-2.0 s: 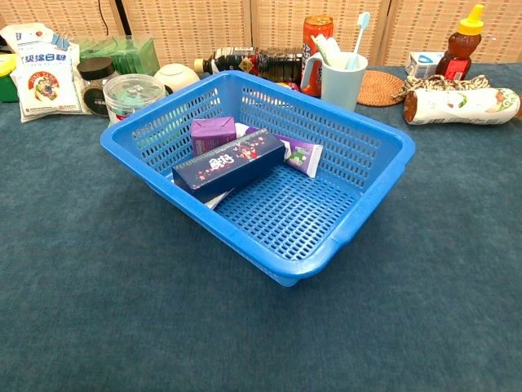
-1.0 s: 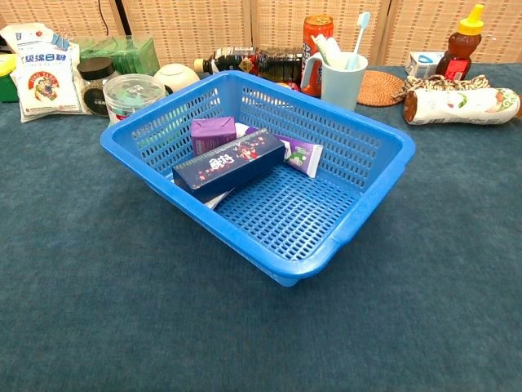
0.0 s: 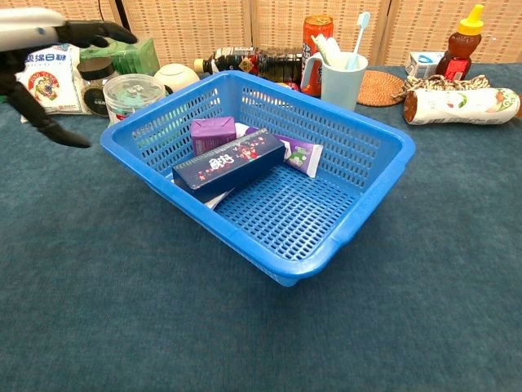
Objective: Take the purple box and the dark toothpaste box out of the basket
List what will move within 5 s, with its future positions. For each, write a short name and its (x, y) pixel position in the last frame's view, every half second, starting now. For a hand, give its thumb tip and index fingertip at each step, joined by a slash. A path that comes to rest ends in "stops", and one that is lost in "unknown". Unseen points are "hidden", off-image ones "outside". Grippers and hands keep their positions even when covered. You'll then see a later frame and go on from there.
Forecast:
purple box: (214, 142) (214, 142) (214, 142) (214, 142) (212, 143) (207, 139) (204, 103) (167, 44) (65, 72) (54, 157) (118, 174)
dark blue toothpaste box: (229, 165) (229, 165) (229, 165) (229, 165) (232, 168) (255, 186) (268, 199) stops
left hand: (90, 145)/(136, 41) (188, 158)/(227, 73) (211, 154)/(243, 85) (217, 150)/(242, 94) (224, 147)/(240, 115) (219, 142)/(229, 118) (216, 101)/(226, 76) (175, 39)/(185, 9) (56, 62)/(71, 25) (14, 128)/(39, 82) (7, 112)/(20, 27)

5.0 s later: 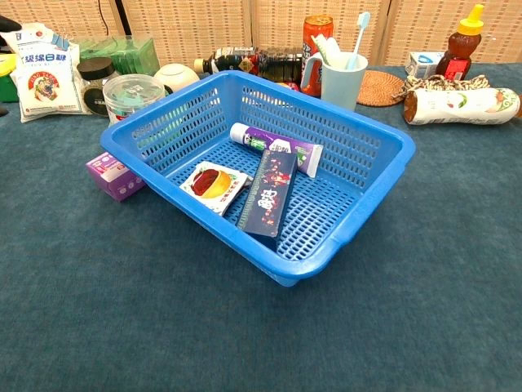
dark blue toothpaste box: (268, 199) (268, 199) (268, 199) (268, 199) (268, 199) (268, 199) (268, 199) (266, 199) (292, 207) (281, 179) (302, 49)
right hand: outside outside outside (377, 116)/(304, 17) (337, 161)/(259, 79) (328, 182)/(247, 112) (326, 203)/(248, 149) (324, 212)/(251, 168) (325, 218)/(283, 190) (311, 189)/(276, 158) (326, 79)/(294, 26)

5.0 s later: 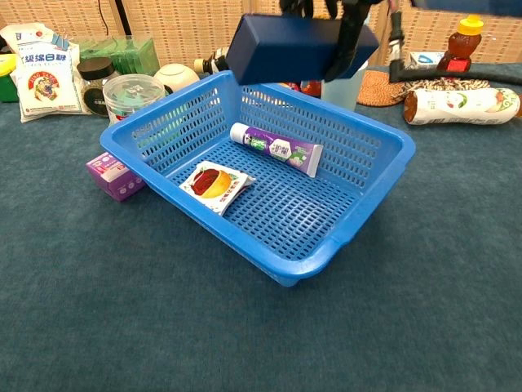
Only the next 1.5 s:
dark blue toothpaste box: (302, 49) (483, 7) (500, 99) (473, 141)
right hand: (326, 79)/(294, 26) outside outside (513, 147)/(486, 113)

